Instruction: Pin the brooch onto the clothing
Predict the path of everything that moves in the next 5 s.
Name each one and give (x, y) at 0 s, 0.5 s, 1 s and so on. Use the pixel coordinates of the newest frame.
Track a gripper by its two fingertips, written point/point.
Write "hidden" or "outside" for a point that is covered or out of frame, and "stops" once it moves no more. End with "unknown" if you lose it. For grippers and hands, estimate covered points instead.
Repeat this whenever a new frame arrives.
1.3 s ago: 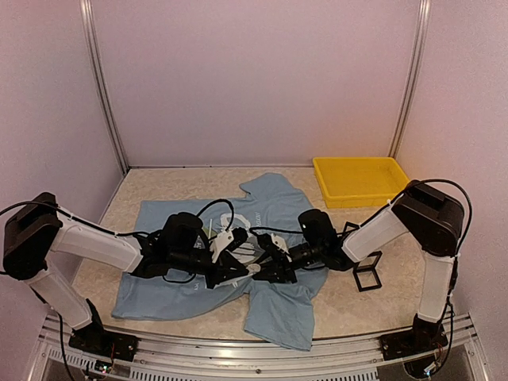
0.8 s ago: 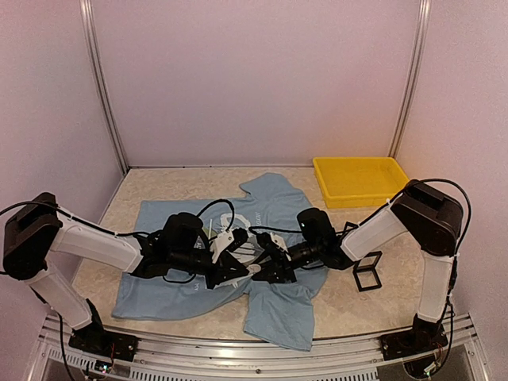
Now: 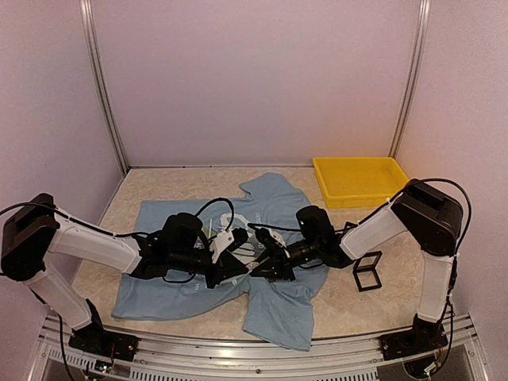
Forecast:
blue printed T-shirt: (231, 256) (231, 256) (231, 256) (231, 256) (231, 256) (231, 256) (231, 256) (230, 255) (235, 241) (234, 239) (235, 244)
round portrait brooch: (252, 267) (251, 266) (250, 265) (250, 264) (251, 265) hidden (252, 281) (252, 279) (258, 265) (257, 264) (254, 271)
round red patterned brooch: (271, 276) (270, 276) (270, 276) (270, 275) (271, 276) (270, 278) (271, 279) (274, 276) (281, 258) hidden (276, 268)
robot's left gripper: (247, 270)/(247, 271) (245, 270)/(246, 270) (245, 270)/(245, 270) (245, 268)/(245, 268) (245, 268)/(245, 268) (243, 279)/(247, 291) (246, 287)/(252, 314) (171, 244)/(190, 246) (159, 226)/(175, 221) (159, 222)/(176, 216) (143, 273)/(159, 264)
robot's right gripper: (251, 273)/(251, 269) (249, 272)/(249, 269) (249, 271)/(249, 270) (250, 269)/(249, 266) (252, 270)/(251, 265) (266, 255)/(269, 247) (292, 248)/(296, 244) (304, 249)/(304, 249) (308, 228)/(309, 227) (280, 245)/(280, 245) (282, 314)/(282, 314)

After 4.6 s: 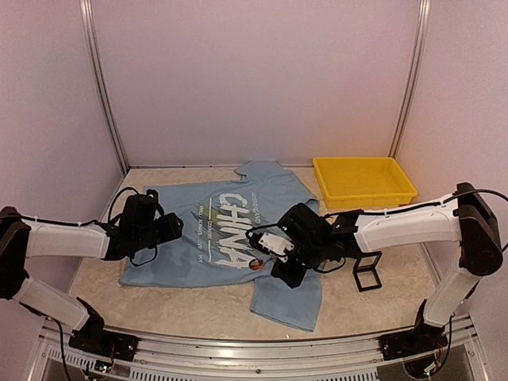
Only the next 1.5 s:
blue printed T-shirt: (234, 239) (235, 245) (234, 251) (234, 252)
round portrait brooch: (256, 264) (253, 273) (255, 280) (255, 281)
robot's left gripper: (164, 229)/(181, 223) (140, 277)/(156, 267) (133, 270)/(148, 260) (112, 221)/(137, 204)
robot's right gripper: (274, 273)/(274, 272) (283, 321)/(283, 321) (276, 303)/(279, 297) (377, 165)/(403, 169)

